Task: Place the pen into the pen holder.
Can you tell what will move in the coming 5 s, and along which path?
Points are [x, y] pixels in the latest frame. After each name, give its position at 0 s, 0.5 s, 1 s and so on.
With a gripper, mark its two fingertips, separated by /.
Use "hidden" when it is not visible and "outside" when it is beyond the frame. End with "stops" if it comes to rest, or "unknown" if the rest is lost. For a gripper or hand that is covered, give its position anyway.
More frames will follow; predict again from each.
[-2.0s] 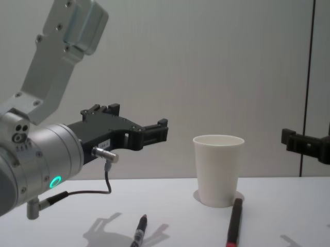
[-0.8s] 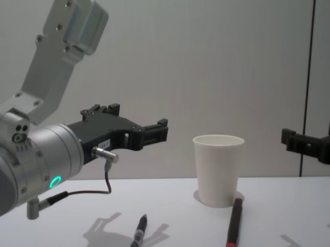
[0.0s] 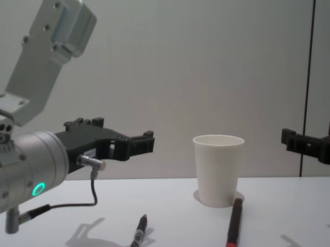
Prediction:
left gripper: [100, 124]/[150, 140] [98, 137]/[151, 150] [112, 155]/[162, 168] [116, 178]/[165, 193] [118, 202]/[165, 218] [118, 216]/[165, 233] [119, 222]/[165, 238] [122, 223]/[164, 238] [125, 224]/[163, 238] [127, 225]/[160, 237] [129, 226]/[158, 237]

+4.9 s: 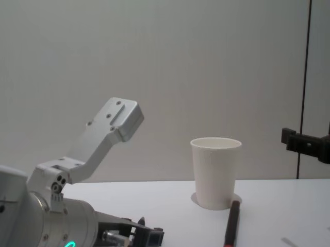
black pen: [138, 238] [138, 238] [138, 238] [137, 239] [135, 239] [131, 239] [131, 239] [131, 239] [131, 239] [131, 239] [119, 234]
left gripper: [128, 226]/[159, 237] [131, 227]/[157, 236] [133, 227]/[154, 235] [135, 228]/[152, 234] [137, 229]/[149, 233] [140, 231]/[146, 233] [140, 231]/[146, 233] [140, 231]/[146, 233] [140, 231]/[146, 233] [140, 231]/[146, 233] [128, 224]/[135, 227]

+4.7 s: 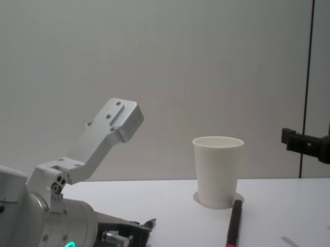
black pen: [131, 239] [111, 230] [86, 210] [69, 169] [88, 124] [128, 82] [162, 69] [176, 63] [180, 61] stops
left gripper: [140, 231]/[146, 233] [121, 220]/[127, 223] [97, 196]/[104, 199] [81, 149]/[88, 152] [97, 101]/[105, 103] [135, 58]/[142, 58] [168, 45]/[176, 45] [183, 40]/[190, 39] [187, 38]/[194, 37] stops
right gripper: [285, 136]/[329, 130] [285, 136]/[329, 130] [285, 136]/[329, 130] [285, 136]/[329, 130] [285, 136]/[329, 130] [285, 136]/[329, 130] [285, 136]/[329, 130] [285, 136]/[329, 130] [284, 134]/[329, 129] [278, 121]/[323, 122] [269, 92]/[306, 109]

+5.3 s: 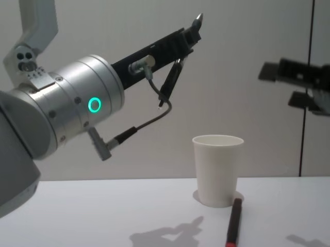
right gripper: [263, 72]/[293, 99] [265, 0]/[278, 54] [263, 0]/[280, 3] [248, 0]/[270, 1] [222, 0]/[247, 6] [201, 0]/[229, 13] [193, 0]/[222, 20] [188, 0]/[216, 32] [186, 1]/[214, 41] [181, 3]/[209, 44] [178, 4]/[206, 47]

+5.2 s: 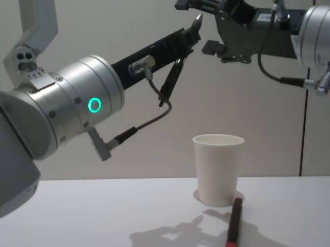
black pen: [181, 60] [181, 60] [181, 60] [181, 61] [182, 62] [182, 62] [182, 62] [182, 62] [181, 61] [184, 60] [202, 47]
left gripper: [188, 37]/[195, 36] [188, 37]/[195, 36] [188, 37]/[195, 36] [188, 37]/[195, 36] [188, 37]/[195, 37] [188, 37]/[195, 37] [188, 37]/[195, 37] [187, 38]/[197, 36] [179, 40]/[202, 33] [172, 43]/[208, 29] [165, 45]/[217, 25]
right gripper: [178, 4]/[206, 47] [174, 3]/[201, 47] [173, 6]/[196, 44] [179, 15]/[191, 33] [184, 21]/[190, 28] [184, 21]/[190, 28] [184, 21]/[190, 28] [184, 21]/[190, 28] [183, 20]/[189, 27] [186, 19]/[192, 26] [205, 13]/[210, 19]

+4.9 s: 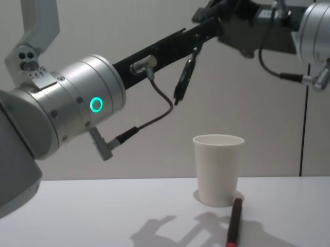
black pen: [194, 57] [233, 10] [264, 0] [276, 9] [268, 38] [248, 77] [233, 107] [223, 131] [218, 157] [225, 163] [219, 165]
right gripper: [195, 16]/[201, 23] [242, 0]/[247, 0] [274, 0]/[280, 0] [283, 0]/[289, 0] [269, 14]/[276, 14] [244, 49]/[251, 49] [226, 67]/[237, 67] [213, 73]/[230, 74] [203, 75]/[233, 76] [202, 74]/[241, 75] [221, 66]/[263, 67]

